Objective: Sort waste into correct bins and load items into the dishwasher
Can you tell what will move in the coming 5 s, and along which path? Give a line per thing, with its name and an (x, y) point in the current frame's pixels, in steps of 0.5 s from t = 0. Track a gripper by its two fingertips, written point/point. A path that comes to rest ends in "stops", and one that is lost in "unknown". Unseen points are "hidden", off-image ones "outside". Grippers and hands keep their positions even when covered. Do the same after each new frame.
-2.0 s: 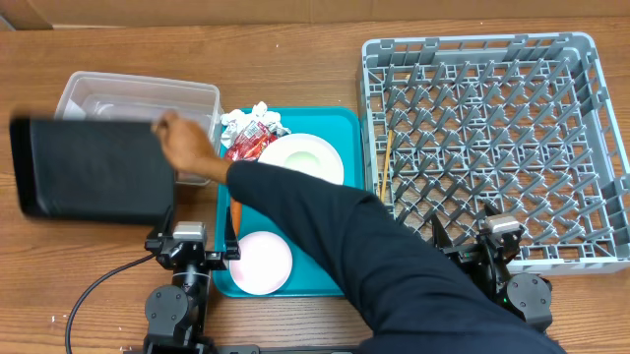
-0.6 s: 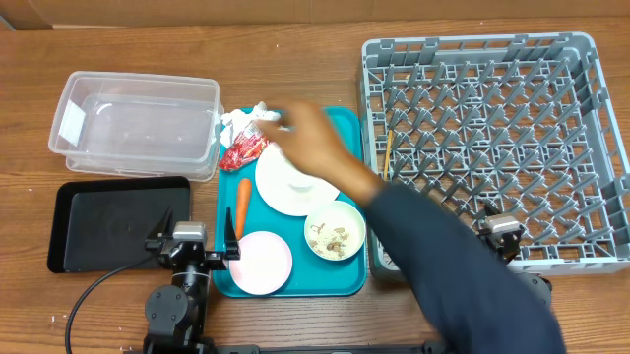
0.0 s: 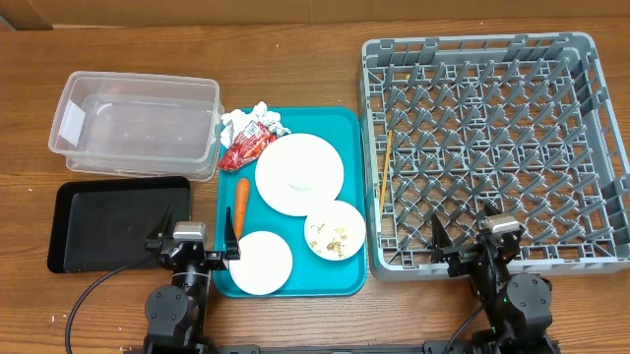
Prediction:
robot's left gripper: (173, 207)/(228, 208) (173, 207)/(228, 208) (173, 207)/(228, 208) (174, 207)/(227, 208) (174, 207)/(227, 208) (174, 207)/(227, 208) (164, 206)/(220, 207) (163, 205)/(218, 208) (202, 188)/(259, 215) (232, 115)/(281, 143) (272, 142)/(314, 152)
robot's right gripper: (435, 217)/(485, 205) (435, 217)/(485, 205) (435, 217)/(485, 205) (435, 217)/(485, 205) (435, 217)/(485, 205) (435, 217)/(485, 205) (436, 216)/(487, 205) (437, 215)/(488, 205) (431, 217)/(478, 197) (424, 160)/(472, 154) (409, 161)/(453, 157)

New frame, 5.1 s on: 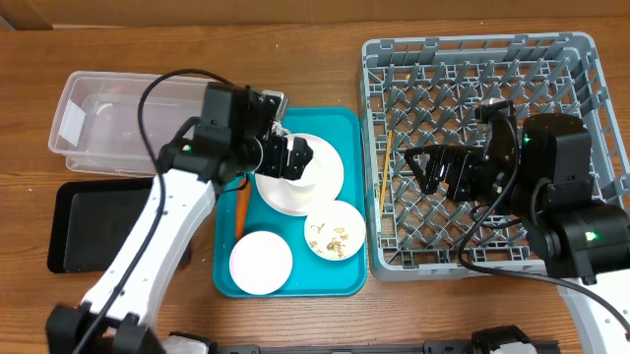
white cup: (301, 170) (301, 170) (313, 142) (342, 124) (355, 124) (355, 123) (369, 134) (367, 134) (407, 146) (458, 160) (516, 189)
robot's left gripper: (268, 145)/(310, 153) (281, 171)/(303, 172) (294, 146)/(294, 146) (342, 122)/(342, 122) (357, 127)/(357, 127) (357, 126)/(357, 126) (374, 140)/(374, 140) (371, 137)/(371, 137) (371, 138)/(370, 138) (348, 108)/(370, 112) (299, 114)/(340, 113)
robot's right gripper: (410, 162)/(453, 158) (410, 164)/(454, 160) (410, 164)/(453, 160) (389, 161)/(413, 142) (372, 166)/(388, 142) (368, 168)/(390, 133) (356, 167)/(376, 135) (364, 168)/(387, 126) (367, 163)/(382, 131) (407, 164)/(434, 155) (525, 191)/(554, 215)

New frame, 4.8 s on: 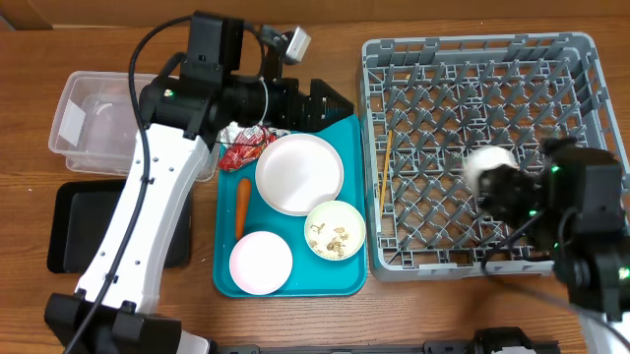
white cup: (489, 169) (537, 209) (513, 209) stops
white bowl: (335, 230) (335, 230) (335, 230) (335, 230) (335, 230) (336, 232) (337, 235) (338, 238) (326, 176) (339, 158) (329, 156)
rice and food scraps: (333, 238) (333, 238) (333, 238) (333, 238) (333, 238) (334, 240) (335, 244) (336, 246) (325, 186) (337, 168) (327, 167)
robot's left gripper: (316, 108)/(351, 108) (285, 121)/(329, 119) (279, 123)/(325, 122) (260, 161)/(307, 163) (286, 181)/(322, 186) (305, 209)/(331, 221) (314, 220)/(316, 222) (315, 226)/(315, 227) (298, 173)/(299, 173) (316, 143)/(316, 143) (305, 146)/(306, 146)
robot's right gripper: (486, 185)/(518, 199) (524, 197)/(551, 221) (511, 173)/(552, 206) (479, 151)/(525, 165) (455, 160)/(498, 171) (451, 159)/(494, 170) (451, 160)/(493, 171) (451, 160)/(493, 171) (451, 161)/(490, 171) (397, 172)/(434, 169) (386, 172)/(426, 171)

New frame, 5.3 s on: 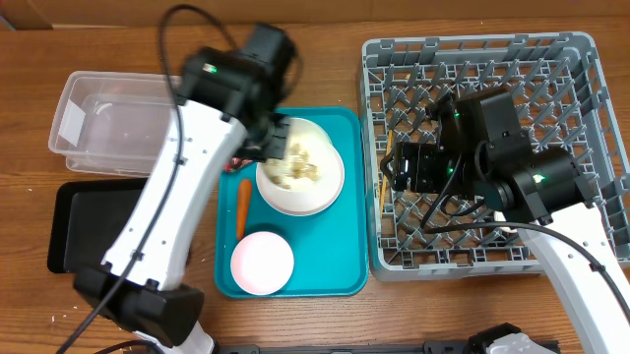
black tray: (119, 224) (119, 224) (119, 224) (119, 224) (119, 224) (119, 224) (118, 231) (117, 239) stops
white bowl: (296, 155) (174, 171) (128, 225) (101, 239) (75, 242) (85, 240) (93, 232) (104, 222) (110, 216) stops
rice and food scraps: (295, 167) (174, 180) (127, 230) (105, 243) (86, 244) (94, 241) (104, 238) (116, 234) (123, 231) stops
robot's left gripper: (258, 152)/(258, 153) (138, 183)/(138, 183) (93, 247)/(93, 247) (62, 267)/(62, 267) (45, 257)/(45, 257) (55, 257)/(55, 257) (62, 272)/(62, 271) (67, 243)/(68, 243) (69, 236)/(70, 236) (73, 226)/(73, 226) (77, 222)/(77, 222)
robot's right gripper: (387, 173)/(428, 172) (388, 179)/(431, 179) (389, 181)/(433, 180) (391, 182)/(436, 182) stops

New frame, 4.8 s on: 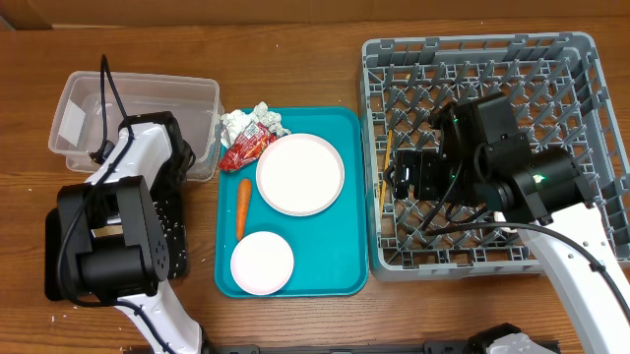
white bowl: (112, 214) (115, 215) (118, 213) (119, 205) (127, 195) (157, 183) (299, 109) (386, 73) (422, 98) (457, 123) (453, 134)
rice and food scraps: (124, 231) (131, 232) (139, 234) stops
robot's left gripper: (77, 224)/(77, 224) (82, 210)/(82, 210) (84, 208)/(84, 208) (99, 197)/(99, 197) (107, 182)/(107, 182) (136, 174)/(136, 174) (292, 83)/(292, 83) (362, 66)/(362, 66) (392, 88)/(392, 88) (421, 120)/(421, 120) (423, 132)/(423, 132)
robot's right gripper: (390, 183)/(437, 183) (391, 184)/(438, 184) (392, 187)/(439, 187) (391, 186)/(439, 186) (392, 187)/(439, 188) (392, 187)/(439, 187) (396, 157)/(442, 158) (463, 160)/(516, 173) (450, 166)/(503, 172) (462, 151)/(512, 160) (483, 135)/(497, 139)

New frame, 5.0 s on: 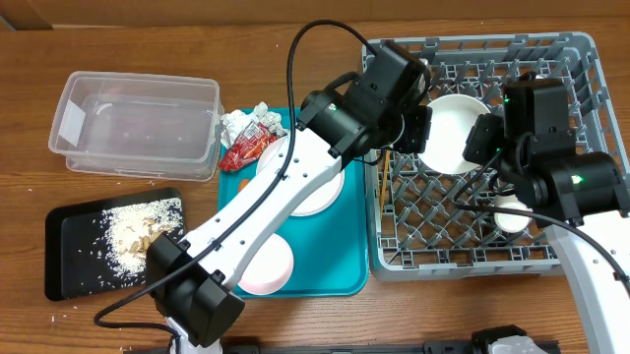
white bowl: (453, 134) (468, 123) (537, 79) (539, 82) (520, 98) (485, 117) hidden (468, 128) stops
rice and food scraps: (141, 235) (141, 235) (141, 235) (145, 241) (150, 248) stops
large white plate: (299, 174) (299, 174) (299, 174) (299, 174) (299, 174) (299, 174) (299, 174) (299, 174) (298, 175) (292, 182) (291, 186)
robot's left gripper: (423, 132)/(423, 132) (404, 124)/(446, 132) (301, 64)/(360, 72) (186, 100)/(260, 107) (185, 110)/(257, 114) (188, 112)/(259, 115) (189, 112)/(260, 115) (203, 108)/(271, 111) (216, 111)/(281, 114) (215, 114)/(280, 117) (214, 117)/(279, 121)
robot's right gripper: (483, 135)/(497, 139) (494, 135)/(495, 135) (590, 118)/(590, 118) (563, 98)/(564, 98) (538, 105)/(539, 105) (476, 114)/(503, 108) (444, 120)/(489, 108) (357, 147)/(386, 148) (321, 182)/(346, 189) (323, 195)/(330, 198) (345, 183)/(345, 183)

